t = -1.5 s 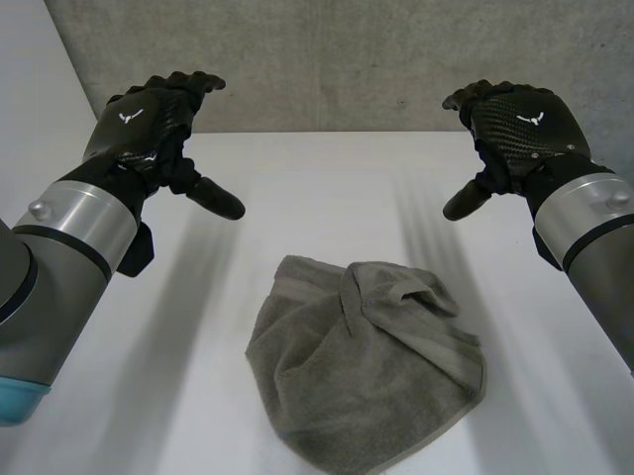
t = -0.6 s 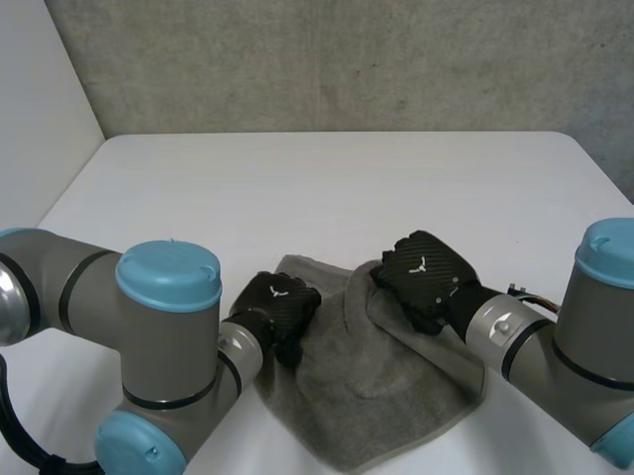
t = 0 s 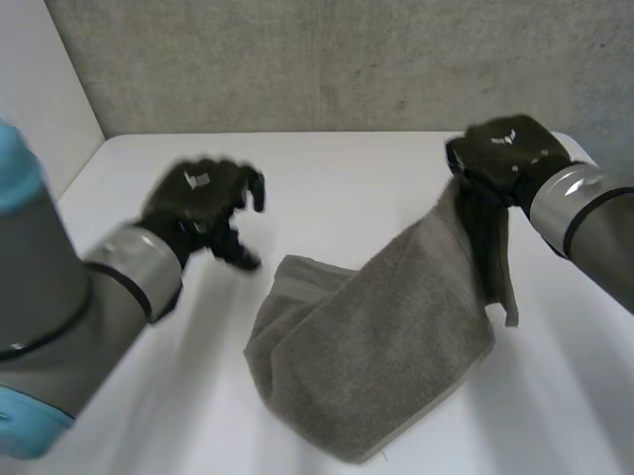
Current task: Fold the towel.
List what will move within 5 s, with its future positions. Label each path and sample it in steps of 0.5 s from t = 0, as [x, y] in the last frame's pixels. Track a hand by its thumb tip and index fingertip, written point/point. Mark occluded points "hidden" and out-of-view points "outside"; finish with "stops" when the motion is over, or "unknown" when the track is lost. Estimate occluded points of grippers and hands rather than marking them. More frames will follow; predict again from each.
gray towel: [385, 325] [361, 273] [337, 221] [332, 249] [311, 294] [302, 312] [299, 309] [309, 298] [314, 206] [303, 131] [293, 195]
left robot hand: [256, 265]/[260, 208] [247, 226]/[260, 167] [239, 188]/[260, 127] [234, 189]/[240, 125] [228, 211]/[236, 125] [214, 331]/[227, 240] [211, 392]/[220, 312] [209, 318]/[216, 270] [172, 142]/[181, 106] [146, 88]/[144, 53] [151, 201]/[154, 174]
right robot hand: [473, 194]/[453, 166] [486, 187]/[468, 156] [500, 181]/[483, 146] [518, 177]/[494, 132] [476, 211]/[453, 142] [444, 303]/[415, 225] [429, 332]/[402, 275] [427, 275]/[409, 236] [448, 114]/[429, 86] [432, 75]/[410, 45] [421, 206]/[394, 173]

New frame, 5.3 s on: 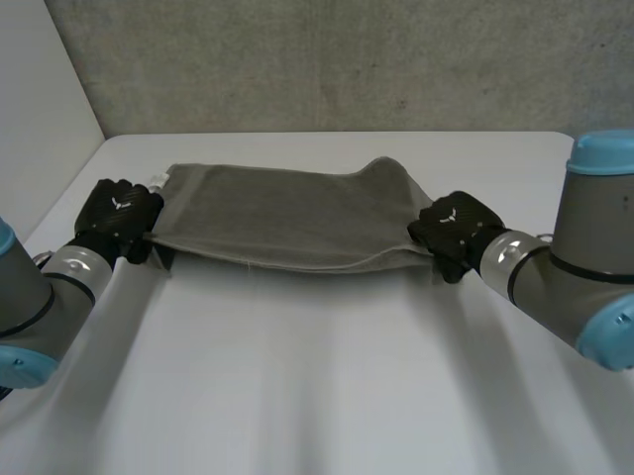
gray towel: [294, 218] [302, 237] [311, 221] [316, 243] [320, 263] [315, 164] [305, 117] [303, 225] [310, 234] [316, 241] [319, 243]
left robot hand: [145, 251]/[157, 221] [180, 277]/[185, 243] [143, 259]/[153, 218] [130, 258]/[140, 221] [147, 252]/[156, 224] outside outside [112, 225]/[113, 201] [136, 211]/[139, 187] [159, 205]/[162, 169] [164, 224]/[165, 148]
right robot hand: [443, 271]/[413, 237] [463, 299]/[435, 263] [484, 272]/[459, 235] [502, 260]/[473, 221] [499, 256]/[468, 220] outside outside [475, 249]/[443, 217] [465, 235]/[437, 207] [460, 220]/[434, 187] [463, 224]/[434, 162]

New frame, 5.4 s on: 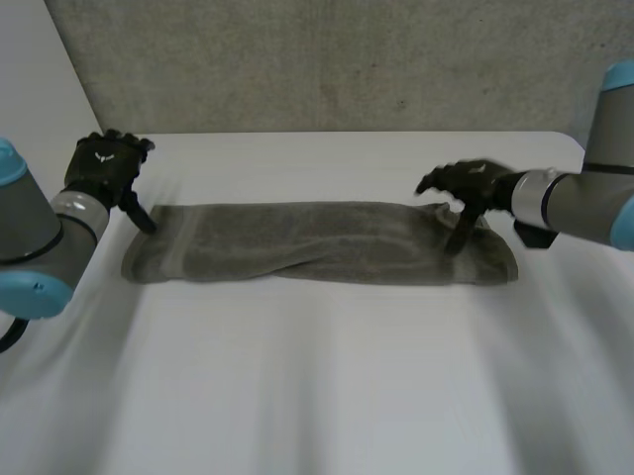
gray towel: [319, 243] [319, 243] [319, 243] [336, 245] [364, 251] [330, 254] [330, 254] [330, 254] [338, 258] [345, 261] [341, 267]
left robot hand: [153, 230]/[152, 145] [156, 243]/[157, 159] [160, 256]/[162, 172] [163, 267]/[166, 182] [168, 261]/[171, 172] [210, 260]/[218, 170] [257, 284]/[277, 207] [258, 301]/[286, 255] [241, 285]/[266, 222] [224, 269]/[247, 189] [226, 247]/[239, 156]
right robot hand: [450, 251]/[418, 191] [467, 260]/[441, 210] [484, 268]/[463, 228] [522, 259]/[508, 227] [474, 243]/[454, 209] [350, 301]/[317, 251] [440, 309]/[411, 242] [434, 296]/[414, 238] [436, 273]/[419, 222] [438, 251]/[424, 205] [407, 254]/[387, 196]

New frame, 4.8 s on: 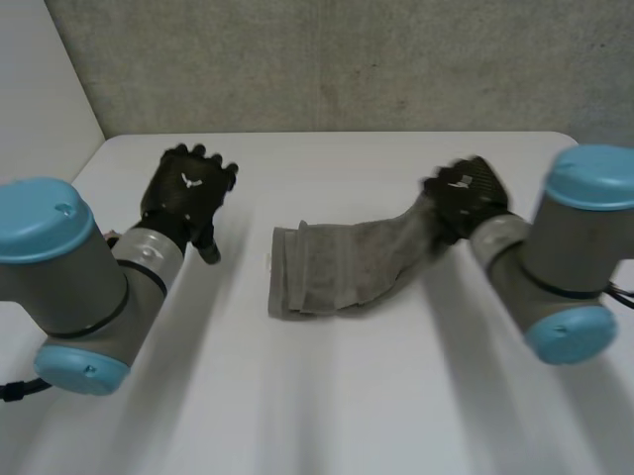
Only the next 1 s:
gray towel: [350, 263] [328, 272] [329, 283]
left robot hand: [214, 259]/[235, 169] [243, 230]/[246, 137] [294, 299]/[292, 221]
right robot hand: [440, 237]/[427, 195] [359, 278]/[326, 198] [347, 303]/[327, 231]

